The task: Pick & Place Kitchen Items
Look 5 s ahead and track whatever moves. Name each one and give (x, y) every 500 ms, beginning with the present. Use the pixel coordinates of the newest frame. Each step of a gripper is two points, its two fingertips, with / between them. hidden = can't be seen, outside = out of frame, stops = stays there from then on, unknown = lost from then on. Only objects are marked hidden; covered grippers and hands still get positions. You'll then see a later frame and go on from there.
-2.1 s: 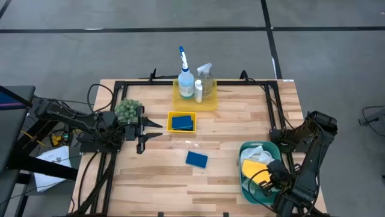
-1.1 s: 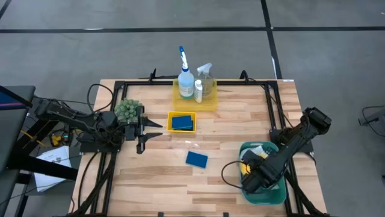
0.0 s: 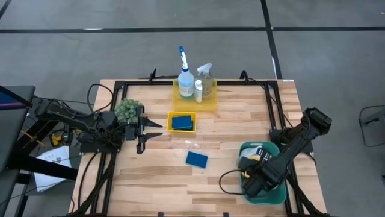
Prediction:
robot's right gripper: (250, 168)/(250, 168) (250, 164)/(251, 162) (247, 164)/(250, 158) (254, 162)/(258, 158) (257, 160)/(257, 160) (258, 159)/(258, 159) (257, 163)/(257, 163) (256, 163)/(256, 163) (244, 156)/(244, 156) (235, 136)/(235, 136) (236, 128)/(236, 128)

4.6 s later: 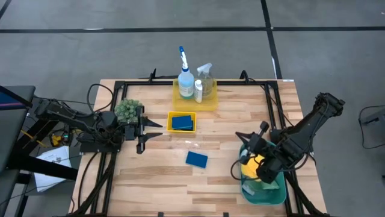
blue sponge: (197, 160) (197, 160) (197, 160) (197, 160) (197, 160) (197, 160) (196, 160) (195, 159) (196, 158) (198, 157) (202, 154)
robot's left gripper: (163, 127)/(163, 133) (162, 125)/(163, 131) (163, 117)/(164, 123) (163, 117)/(164, 123) (163, 117)/(164, 123) (163, 117)/(164, 123) (164, 117)/(164, 123) (164, 117)/(164, 123) (164, 117)/(164, 123) (164, 117)/(164, 123) (165, 125)/(165, 131)
robot's right gripper: (236, 133)/(236, 133) (235, 129)/(235, 129) (227, 136)/(227, 136) (209, 158)/(209, 158) (207, 162)/(206, 155) (206, 165)/(205, 157) (206, 167)/(204, 160) (205, 165)/(204, 160) (204, 163)/(204, 161) (207, 163)/(206, 163) (211, 163)/(211, 163)

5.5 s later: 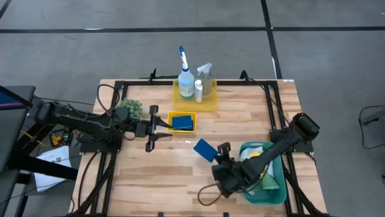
blue sponge: (206, 150) (209, 144) (212, 137) (214, 132) (214, 126) (213, 123) (214, 121) (214, 120) (212, 114) (210, 108) (195, 105)
robot's left gripper: (173, 128)/(173, 134) (194, 125)/(191, 134) (203, 114)/(201, 122) (202, 113)/(201, 121) (204, 117)/(203, 125) (205, 122)/(204, 130) (205, 121)/(205, 123) (205, 122)/(205, 122) (204, 119)/(204, 119) (202, 111)/(202, 111) (196, 111)/(196, 111)
robot's right gripper: (214, 156)/(214, 156) (218, 148)/(218, 148) (222, 143)/(222, 143) (224, 136)/(224, 136) (223, 129)/(223, 129) (223, 126)/(223, 126) (223, 123)/(223, 123) (222, 123)/(222, 123) (226, 125)/(232, 118) (234, 128)/(244, 117) (236, 126)/(246, 115)

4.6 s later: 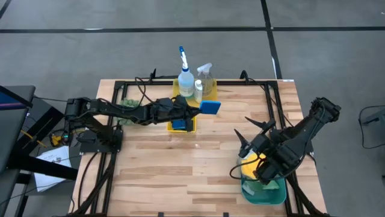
blue sponge: (210, 107) (192, 105) (176, 107) (176, 117) (178, 124) (179, 122) (180, 121) (180, 121) (182, 121) stops
robot's left gripper: (202, 111)/(202, 111) (192, 110)/(192, 111) (167, 110)/(167, 110) (169, 123)/(169, 123) (171, 130)/(171, 130) (175, 128)/(175, 128) (177, 125)/(177, 125) (173, 124)/(173, 124) (176, 125)/(176, 125) stops
robot's right gripper: (235, 128)/(245, 117) (236, 125)/(246, 114) (236, 120)/(247, 110) stops

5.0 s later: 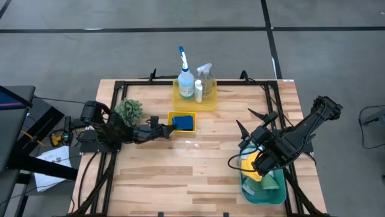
robot's left gripper: (177, 125)/(177, 126) (176, 125)/(176, 125) (175, 124)/(176, 125) (175, 124)/(176, 125) (174, 123)/(176, 124) (175, 123)/(177, 124) (174, 123)/(176, 124) (174, 122)/(176, 124) (174, 121)/(176, 123) (174, 133)/(175, 137) (188, 150)/(188, 150)

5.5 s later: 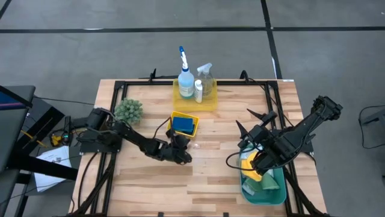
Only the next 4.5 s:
robot's left gripper: (190, 141)/(190, 141) (190, 137)/(190, 137) (192, 132)/(192, 132) (192, 137)/(192, 137) (177, 134)/(177, 134) (174, 133)/(174, 133) (174, 132)/(174, 132) (170, 133)/(170, 133) (163, 139)/(163, 139) (159, 137)/(159, 137)
robot's right gripper: (236, 120)/(246, 109) (236, 120)/(246, 109) (236, 120)/(246, 109) (236, 120)/(246, 109) (236, 120)/(246, 109) (236, 120)/(246, 109) (236, 120)/(246, 109) (236, 120)/(246, 109) (240, 120)/(250, 108) (256, 107)/(263, 100)

